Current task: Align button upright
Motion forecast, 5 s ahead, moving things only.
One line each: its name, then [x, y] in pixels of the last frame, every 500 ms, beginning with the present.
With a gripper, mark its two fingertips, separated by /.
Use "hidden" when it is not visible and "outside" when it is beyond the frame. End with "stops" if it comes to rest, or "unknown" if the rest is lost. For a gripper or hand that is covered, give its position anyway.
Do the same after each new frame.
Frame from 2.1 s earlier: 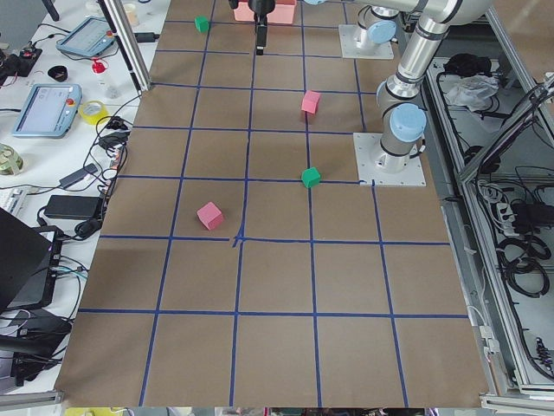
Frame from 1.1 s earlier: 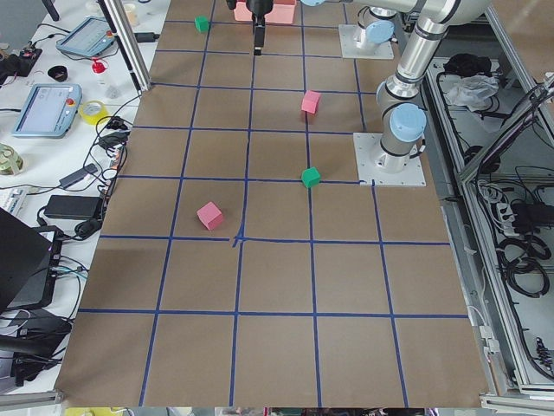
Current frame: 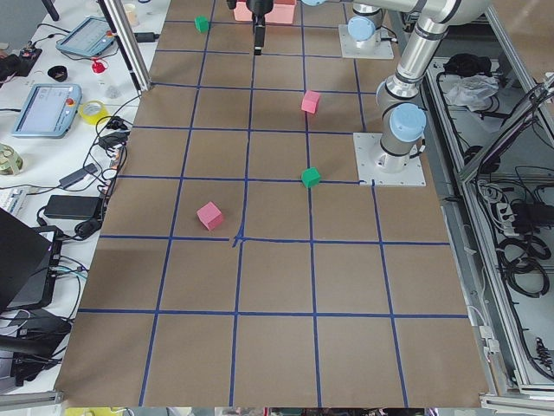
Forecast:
robot's right gripper: outside outside outside outside [257, 0]/outside [259, 7]/outside [260, 9]/[261, 1] [260, 9]/[261, 0] [262, 9]/outside [265, 12]/[266, 3] [267, 12]/[267, 5]

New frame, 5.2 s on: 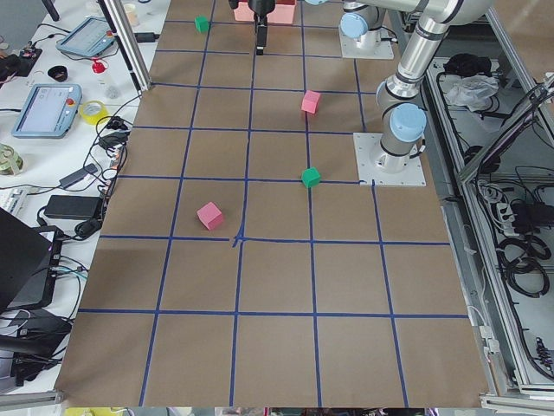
yellow-capped push button: hidden hidden hidden hidden [246, 23] [248, 47] [250, 76] [251, 87] stops
robot's right gripper: [267, 10]/[267, 6] [264, 4]/outside outside outside [244, 22]/[245, 17] [243, 71]/[245, 67] [248, 87]/[249, 82] [250, 91]/[251, 86] [250, 91]/[251, 86] [250, 83]/[251, 72] [253, 41]/[253, 30]

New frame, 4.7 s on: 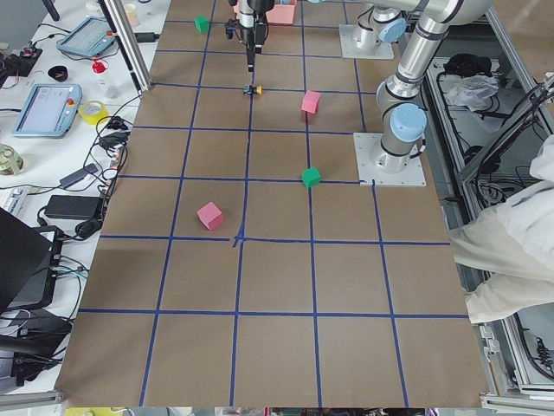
robot's left gripper: [257, 54]/[256, 36] [252, 54]/[251, 36] [245, 53]/[245, 34] [243, 51]/[245, 33] [244, 54]/[245, 36] [248, 68]/[248, 51] [257, 80]/[257, 64] [259, 88]/[258, 73] [257, 93]/[257, 79] [257, 95]/[258, 83] [255, 92]/[256, 86]
robot's right gripper: [251, 71]/[251, 60] [258, 19]/[258, 8] outside outside stops

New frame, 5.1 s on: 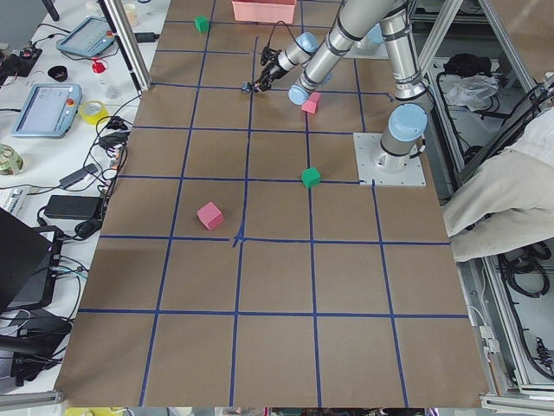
yellow-capped push button: [250, 88] [245, 84] [240, 82] [241, 85] hidden hidden hidden hidden hidden [249, 81] [249, 81]
robot's left gripper: [254, 91]/[255, 85] [243, 87]/[244, 81] [247, 80]/[244, 73] [248, 80]/[241, 75] [247, 74]/[239, 70] [251, 76]/[243, 72] [253, 78]/[245, 74] [254, 77]/[246, 73] [256, 74]/[239, 66] [244, 58]/[227, 44] [247, 46]/[237, 26]

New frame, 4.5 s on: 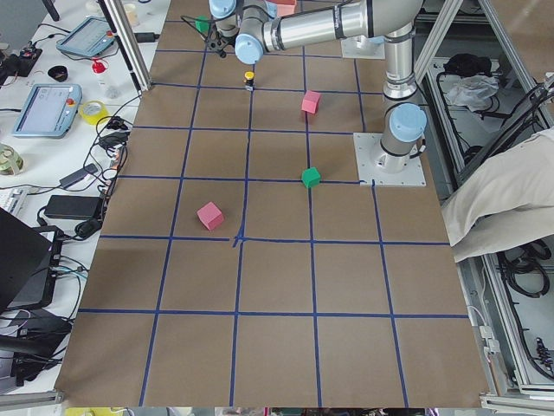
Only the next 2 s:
robot's left gripper: [243, 57]/[226, 42] [248, 46]/[239, 25] [255, 40]/[255, 22] [258, 41]/[260, 23] [258, 42]/[260, 24]

